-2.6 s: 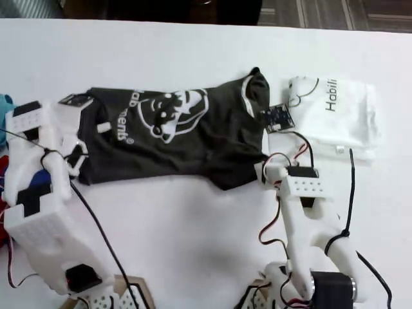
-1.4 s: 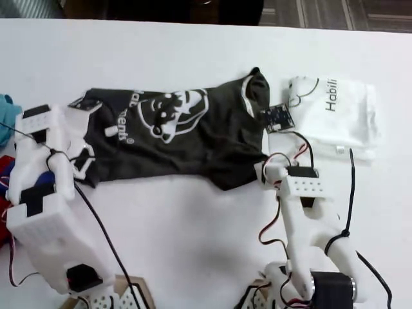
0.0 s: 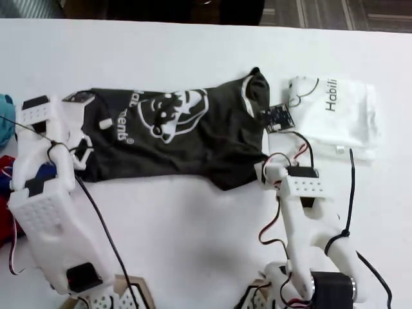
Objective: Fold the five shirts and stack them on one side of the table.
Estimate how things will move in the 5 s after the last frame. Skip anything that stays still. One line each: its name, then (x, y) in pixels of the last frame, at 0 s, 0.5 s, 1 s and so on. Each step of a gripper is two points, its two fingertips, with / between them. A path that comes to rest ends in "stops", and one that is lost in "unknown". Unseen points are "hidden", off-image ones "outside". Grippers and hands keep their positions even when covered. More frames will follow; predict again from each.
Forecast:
black printed T-shirt: (179, 132) (181, 125) (183, 118) (187, 120) (197, 151) (207, 196) (202, 209) (194, 200) (187, 188) (183, 164) (185, 145)
left gripper: (82, 167)/(84, 165) (80, 149)/(82, 146) (78, 130)/(80, 127) (51, 108)/(49, 106) (32, 109)/(28, 107) (22, 142)/(18, 141) (11, 154)/(7, 153) (16, 140)/(12, 139) (24, 121)/(21, 119) (73, 86)/(69, 84) (82, 67)/(78, 65)
right gripper: (267, 159)/(270, 158) (275, 140)/(279, 139) (284, 121)/(288, 120) (314, 87)/(319, 86) (350, 102)/(355, 102) (389, 166)/(394, 166) (384, 169)/(389, 169) (365, 140)/(370, 140) (346, 108)/(351, 108) (299, 63)/(304, 62) (293, 37)/(297, 37)

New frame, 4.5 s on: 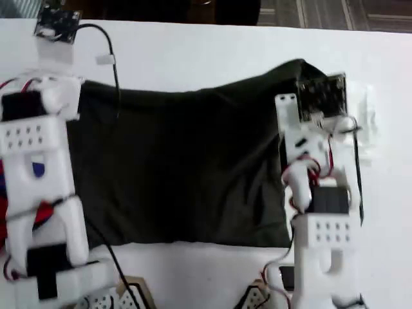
black printed T-shirt: (183, 164) (185, 145) (186, 128) (183, 118) (180, 108) (182, 121) (182, 132) (182, 138) (182, 143) (182, 146) (182, 147)
left gripper: (73, 86)/(69, 84) (82, 67)/(78, 65) (88, 51)/(85, 49) (82, 40)/(79, 38) (77, 29)/(74, 27) (89, 67)/(87, 65) (93, 97)/(91, 95) (87, 121)/(86, 119) (78, 145)/(79, 142) (75, 157)/(77, 154) (76, 160)/(78, 158)
right gripper: (299, 63)/(304, 62) (293, 37)/(297, 37) (288, 16)/(291, 15) (283, 10)/(287, 10) (279, 5)/(283, 4) (271, 27)/(275, 27) (267, 63)/(270, 62) (272, 83)/(276, 82) (281, 100)/(284, 99) (283, 117)/(287, 115) (281, 133)/(285, 132)

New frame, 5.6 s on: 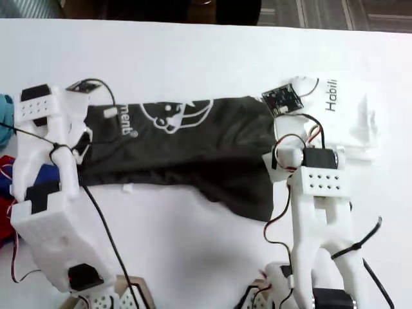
left gripper: (77, 165)/(80, 162) (77, 164)/(80, 162) (78, 166)/(80, 164) (78, 169)/(81, 167) (77, 169)/(80, 167) (76, 166)/(82, 165) (75, 154)/(92, 158) (86, 150)/(104, 156) (102, 147)/(120, 156) (102, 145)/(115, 150) (100, 137)/(107, 138)
right gripper: (279, 153)/(283, 151) (280, 159)/(284, 158) (278, 167)/(282, 165) (275, 173)/(279, 172) (275, 174)/(279, 173) (276, 173)/(280, 171) (281, 160)/(285, 159) (278, 165)/(283, 163) (265, 178)/(275, 174) (252, 154)/(271, 147) (243, 127)/(263, 121)

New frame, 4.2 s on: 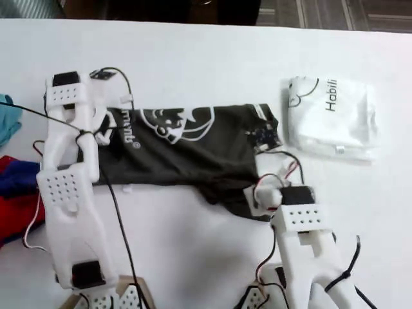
left gripper: (104, 147)/(120, 156) (100, 143)/(111, 147) (99, 133)/(104, 132) (97, 121)/(100, 119) (93, 120)/(96, 118) (92, 129)/(95, 127) (92, 154)/(95, 151) (86, 164)/(88, 161) (79, 162)/(82, 159) (92, 169)/(95, 166) (93, 169)/(96, 167)
right gripper: (255, 180)/(272, 173) (250, 136)/(270, 130) (239, 121)/(258, 115) (238, 112)/(255, 107) (243, 107)/(258, 104) (250, 95)/(264, 92) (256, 94)/(270, 90) (253, 121)/(266, 116) (246, 162)/(259, 156) (223, 186)/(235, 178) (221, 185)/(233, 177)

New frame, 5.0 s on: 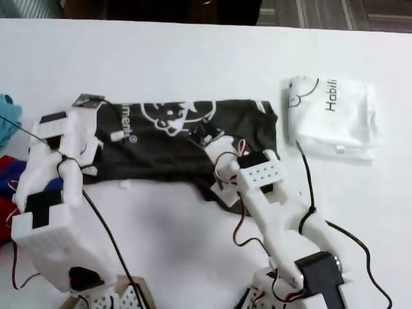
right gripper: (221, 185)/(233, 177) (223, 180)/(235, 172) (226, 172)/(239, 164) (229, 173)/(242, 165) (229, 176)/(242, 168) (229, 176)/(242, 168) (229, 181)/(242, 173) (228, 188)/(240, 179) (230, 186)/(241, 177) (232, 180)/(243, 171) (234, 184)/(245, 175)

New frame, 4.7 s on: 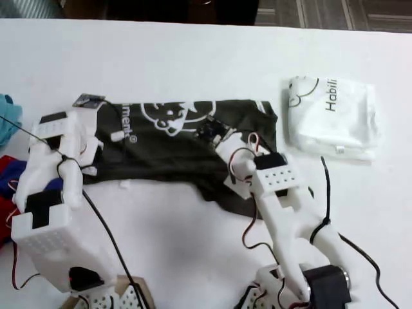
right gripper: (232, 178)/(244, 169) (235, 189)/(245, 179) (236, 197)/(245, 186) (234, 193)/(243, 183) (232, 187)/(241, 179) (229, 191)/(233, 187) (224, 196)/(228, 192) (225, 199)/(228, 196) (226, 203)/(229, 200) (229, 188)/(232, 184) (232, 172)/(236, 169)

